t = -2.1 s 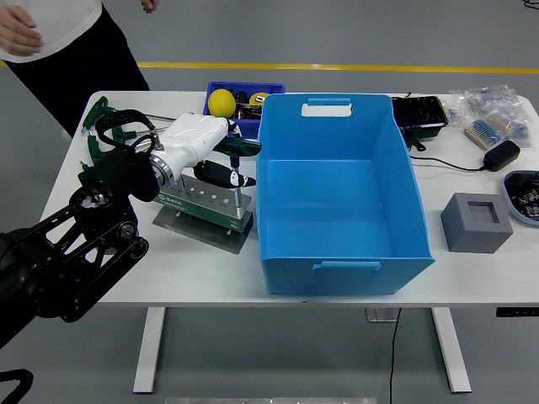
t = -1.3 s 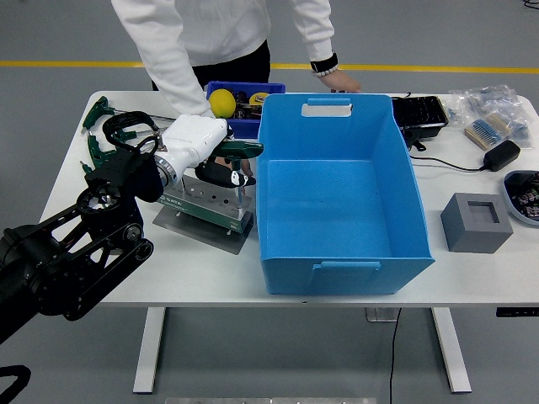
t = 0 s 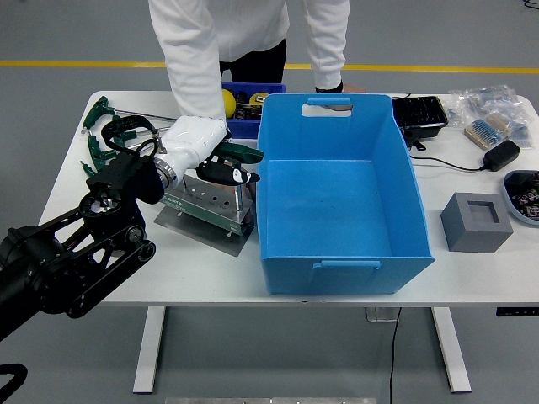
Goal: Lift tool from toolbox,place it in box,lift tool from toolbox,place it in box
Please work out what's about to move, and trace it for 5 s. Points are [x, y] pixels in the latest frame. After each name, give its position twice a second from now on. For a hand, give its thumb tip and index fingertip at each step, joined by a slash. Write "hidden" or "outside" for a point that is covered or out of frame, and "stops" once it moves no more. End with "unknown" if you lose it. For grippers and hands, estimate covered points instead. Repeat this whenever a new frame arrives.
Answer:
large green T-handle hex key: [237, 173] [242, 168] [246, 159] [248, 146] [255, 109] [290, 110] [327, 171] [332, 204] [329, 218] [309, 227] [312, 224]
white and black robot hand: [259, 178]/[234, 154] [266, 170]/[239, 148] [270, 154]/[241, 133] [267, 132]/[241, 115] [272, 93]/[248, 74] [308, 96]/[285, 73] [345, 158]/[326, 133] [350, 197]/[335, 172] [360, 209]/[353, 173] [346, 199]/[345, 158] [299, 164]/[290, 131]
human hand on the left: [253, 189]/[245, 205] [254, 194]/[242, 207] [255, 194]/[244, 208] [255, 194]/[244, 208] [253, 192]/[244, 208] [248, 187]/[240, 201] [231, 181]/[225, 191] [212, 179]/[205, 193] [206, 180]/[199, 194] [211, 183]/[205, 196] [215, 184]/[208, 197]
human hand on the right: [330, 107]/[351, 108] [330, 107]/[351, 108] [330, 107]/[351, 108] [334, 101]/[354, 102] [334, 90]/[355, 96] [319, 100]/[340, 114] [317, 100]/[336, 114] [315, 98]/[336, 114] [314, 98]/[336, 115] [321, 93]/[343, 104] [335, 87]/[354, 87]

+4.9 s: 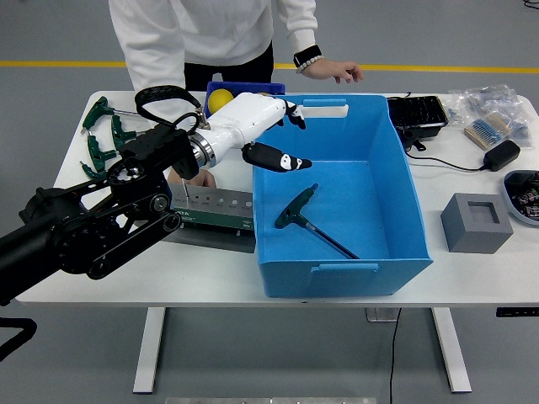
small green T-handle hex key: [182, 177] [182, 177] [182, 177] [182, 177] [183, 177] [183, 178] [183, 178] [178, 178] [183, 173] [187, 161] [194, 144]
white and black robot hand: [311, 164]/[303, 128] [251, 166]/[235, 143] [237, 194]/[222, 170] [225, 198]/[208, 178] [216, 195]/[195, 177] [213, 195]/[191, 178] [211, 196]/[188, 178] [210, 193]/[183, 175] [207, 180]/[185, 163] [203, 166]/[189, 148] [215, 146]/[195, 128]
human hand on the left: [215, 184]/[208, 197] [216, 184]/[208, 198] [215, 184]/[208, 198] [215, 184]/[208, 198] [216, 184]/[208, 198] [216, 185]/[208, 198] [216, 185]/[208, 198] [209, 186]/[200, 196] [157, 100]/[146, 114] outside outside
human hand on the right: [338, 82]/[356, 82] [324, 104]/[346, 106] [323, 104]/[346, 106] [323, 104]/[346, 106] [323, 104]/[346, 106] [323, 104]/[346, 106] [323, 104]/[346, 106] [323, 104]/[346, 106] [324, 102]/[346, 104] [255, 77]/[268, 79] [110, 35]/[119, 36]

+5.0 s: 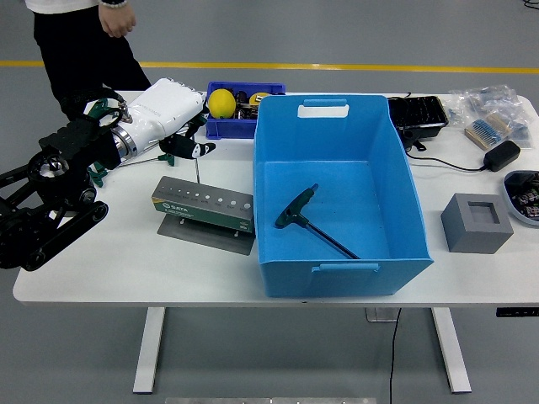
small green T-handle hex key: [194, 144] [219, 104] [279, 118] [313, 173] [348, 255] [342, 249] stops
white and black robot hand: [215, 146]/[195, 128] [239, 109]/[219, 86] [302, 117]/[273, 95] [331, 206]/[316, 182] [336, 233]/[340, 194] [303, 169]/[298, 140] [221, 119]/[220, 113] [147, 121]/[142, 122] [121, 145]/[118, 147] [112, 141]/[120, 145] [109, 141]/[118, 145]

